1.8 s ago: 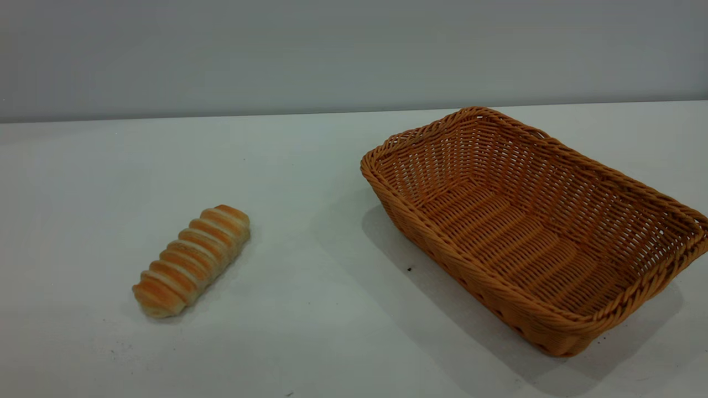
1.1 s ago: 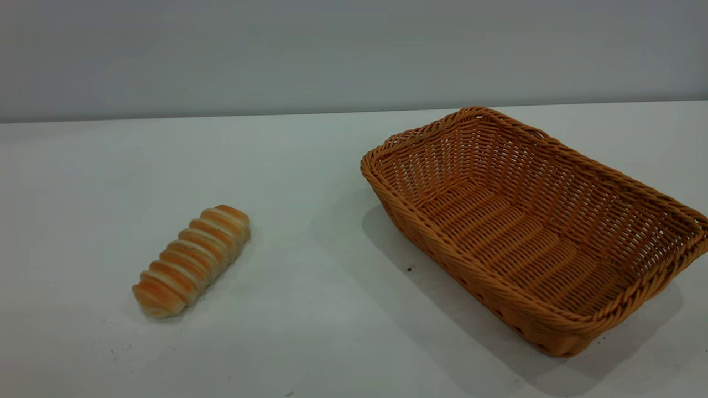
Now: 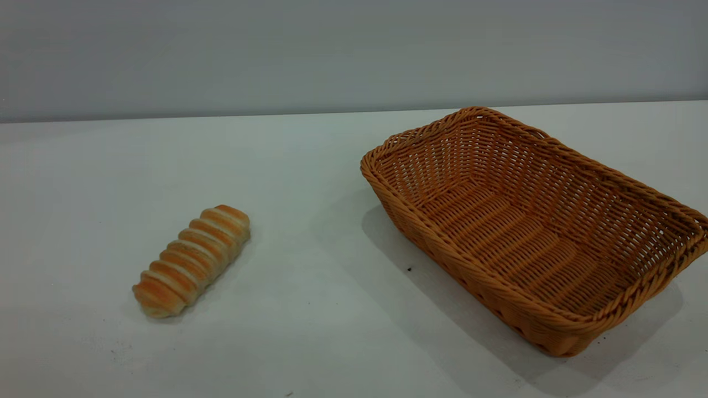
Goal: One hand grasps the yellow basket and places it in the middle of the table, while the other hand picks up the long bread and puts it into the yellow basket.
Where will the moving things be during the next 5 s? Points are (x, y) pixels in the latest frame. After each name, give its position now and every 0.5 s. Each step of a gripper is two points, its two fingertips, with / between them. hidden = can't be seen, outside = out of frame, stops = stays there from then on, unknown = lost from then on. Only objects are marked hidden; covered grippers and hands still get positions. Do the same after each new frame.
yellow-brown wicker basket: (533, 230) (533, 230) (533, 230) (533, 230) (533, 230) (533, 230) (533, 230) (527, 232) (472, 248) (410, 260) (373, 266)
robot's right gripper: outside outside outside outside (641, 225)/(706, 244) (638, 238)/(702, 262) (643, 271)/(706, 298) (627, 277)/(675, 299) (612, 235)/(616, 237) (512, 224)/(516, 225) (493, 218)/(521, 224)

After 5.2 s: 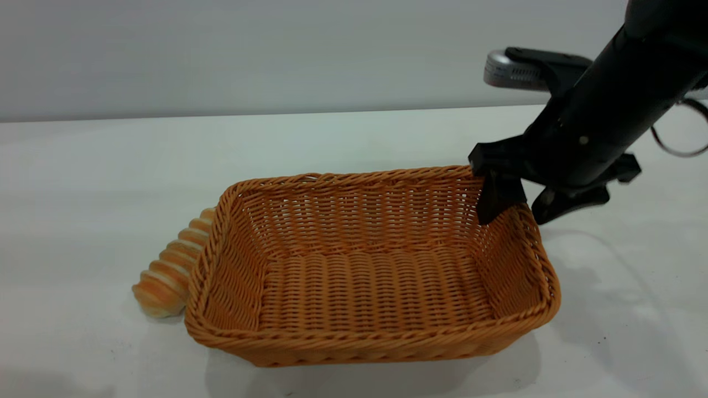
long striped bread: (193, 261) (193, 261) (193, 261) (194, 261) (195, 261) (213, 212) (238, 147) (318, 209) (314, 278) stops
robot's left gripper: outside outside/(26, 202) (52, 219)/(101, 220) (146, 247)/(187, 251) (164, 273)/(196, 277) (172, 262)/(178, 263) (184, 137)/(191, 137) (294, 213)/(301, 215) (286, 229)/(328, 245) (222, 45)/(264, 60) outside
robot's right gripper: (486, 214)/(531, 217) (498, 153)/(553, 145) (534, 110)/(587, 102) (591, 57)/(648, 47) (626, 20)/(685, 10) (632, 36)/(689, 25) (634, 41)/(691, 30) (636, 46)/(692, 34) (644, 47)/(700, 33) outside outside

